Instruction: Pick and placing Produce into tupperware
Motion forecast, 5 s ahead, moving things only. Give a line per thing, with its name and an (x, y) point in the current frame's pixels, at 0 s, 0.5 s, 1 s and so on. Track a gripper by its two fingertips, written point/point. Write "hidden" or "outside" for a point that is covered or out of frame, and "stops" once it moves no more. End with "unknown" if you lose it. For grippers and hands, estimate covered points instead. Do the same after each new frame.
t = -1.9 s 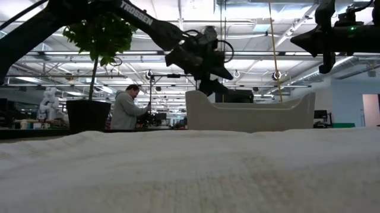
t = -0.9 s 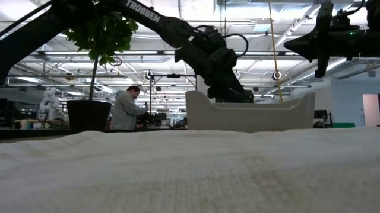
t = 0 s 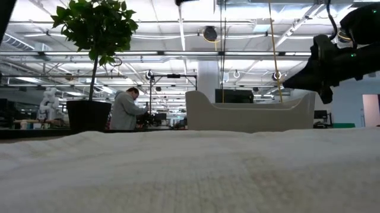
robot's left gripper: outside (185, 1)/(185, 1) (181, 8)/(182, 7) (179, 8)/(179, 7) (176, 12)/(176, 12) (175, 16)/(174, 16) (174, 20)/(173, 20) (172, 21)/(172, 20) (172, 21)/(171, 20) stops
robot's right gripper: (285, 78)/(285, 78) (280, 76)/(280, 76) (265, 81)/(265, 81) (260, 91)/(260, 91) (255, 91)/(256, 98) (256, 102)/(257, 110) (252, 107)/(250, 114) (255, 105)/(250, 114) (251, 110)/(246, 117) (252, 114)/(247, 121) (254, 119)/(249, 126)

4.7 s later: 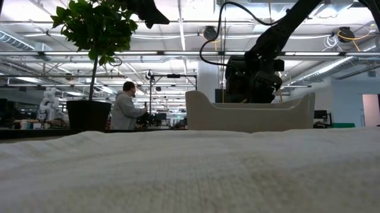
yellow lemon: hidden hidden hidden hidden (225, 102) (215, 59) (213, 35) hidden hidden hidden hidden
potted plant: (94, 65) (94, 65) (94, 65) (94, 65) (94, 65) (94, 65) (96, 63) (100, 64) (105, 64) stops
robot's left gripper: (170, 23)/(169, 22) (169, 23)/(169, 23) (168, 24)/(168, 24) (168, 24)/(168, 24) (166, 27)/(166, 27) (167, 27)/(167, 26) (183, 41)/(183, 41) outside outside outside (149, 20)/(148, 19)
robot's right gripper: (254, 116)/(249, 123) (251, 119)/(246, 125) (251, 122)/(247, 127) (252, 120)/(248, 125) (226, 93)/(225, 98) (218, 45)/(216, 53) (218, 28)/(215, 37) outside/(207, 10) outside outside outside

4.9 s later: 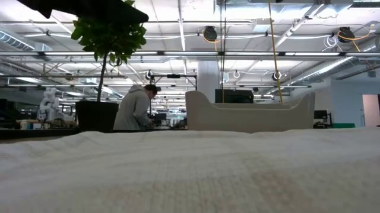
yellow lemon: hidden (271, 5) (267, 14) (271, 11) hidden hidden hidden hidden hidden hidden hidden
robot's left gripper: (149, 18)/(148, 17) (149, 23)/(149, 23) (149, 25)/(149, 24) (149, 26)/(148, 25) stops
robot's right gripper: outside (268, 5)/(265, 12) (271, 1)/(264, 12) outside/(265, 2) (256, 26)/(254, 29) (253, 25)/(251, 28) stops

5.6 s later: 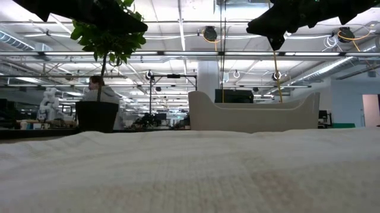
robot's right gripper: (252, 24)/(251, 27) (247, 36)/(247, 39) (252, 65)/(251, 67) (258, 79)/(252, 84) (257, 95)/(250, 99) (257, 100)/(249, 104) (260, 105)/(251, 106) (261, 125)/(252, 123) (259, 123)/(250, 122) (256, 121)/(248, 119) (249, 102)/(243, 103)

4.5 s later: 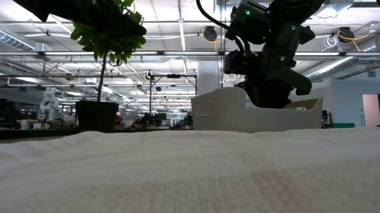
yellow lemon: hidden hidden hidden (235, 61) (235, 21) hidden hidden hidden hidden hidden (248, 2)
robot's right gripper: (256, 121)/(248, 119) (249, 102)/(243, 103) (250, 100)/(244, 101) (246, 59)/(241, 64) (246, 12)/(240, 22) outside outside outside outside outside outside/(247, 2)

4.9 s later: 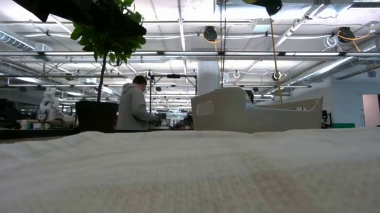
yellow lemon: (250, 0) (242, 9) (240, 37) (237, 62) (239, 70) (251, 81) (258, 94) (260, 97) hidden hidden hidden
robot's right gripper: outside (248, 7)/(243, 16) (249, 34)/(244, 40) (247, 58)/(241, 61) (252, 66)/(244, 70) (262, 77)/(251, 79) (269, 90)/(257, 91) (271, 93)/(259, 94) (271, 114)/(260, 113) (270, 119)/(259, 118) (271, 119)/(260, 119)

